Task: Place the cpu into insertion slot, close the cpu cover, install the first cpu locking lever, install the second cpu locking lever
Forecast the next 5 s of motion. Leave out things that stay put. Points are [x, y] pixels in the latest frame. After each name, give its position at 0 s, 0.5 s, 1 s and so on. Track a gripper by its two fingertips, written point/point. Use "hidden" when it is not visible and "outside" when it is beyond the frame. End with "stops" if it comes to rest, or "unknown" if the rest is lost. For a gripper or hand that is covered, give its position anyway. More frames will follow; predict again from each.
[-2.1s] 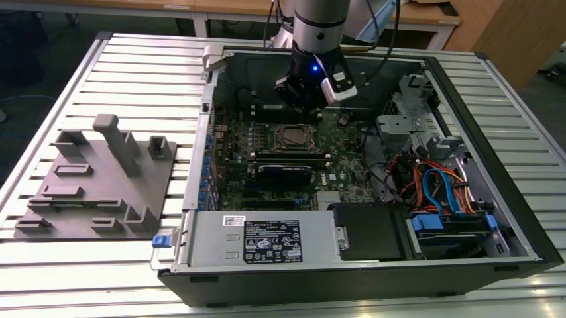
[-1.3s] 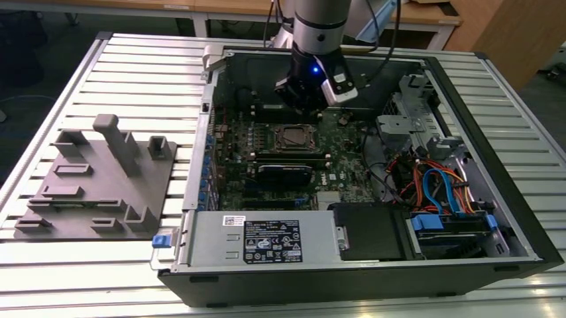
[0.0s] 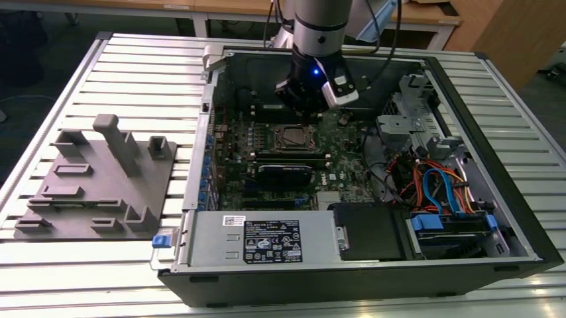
gripper: [304, 129]/[304, 129] [304, 130]/[304, 130] [304, 133]/[304, 133] [305, 135]/[305, 135] [305, 135]/[305, 135] [305, 135]/[305, 135] [305, 137]/[304, 137] [305, 141]/[304, 141] [300, 142]/[300, 142] [298, 145]/[298, 145] [297, 148]/[297, 148]

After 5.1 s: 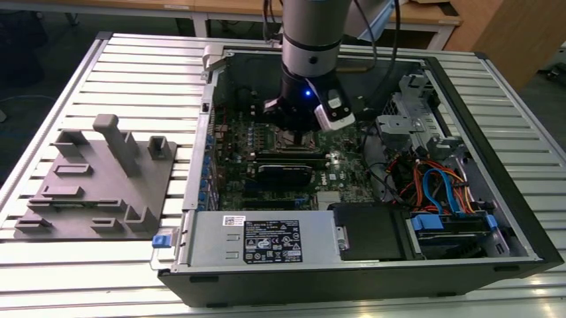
gripper: [297, 148]/[297, 148] [293, 149]/[293, 149] [292, 149]/[292, 149] [292, 149]/[292, 149] [292, 149]/[292, 149] [292, 149]/[292, 149] [292, 149]/[292, 149] [291, 152]/[291, 152] [286, 153]/[286, 153] stops

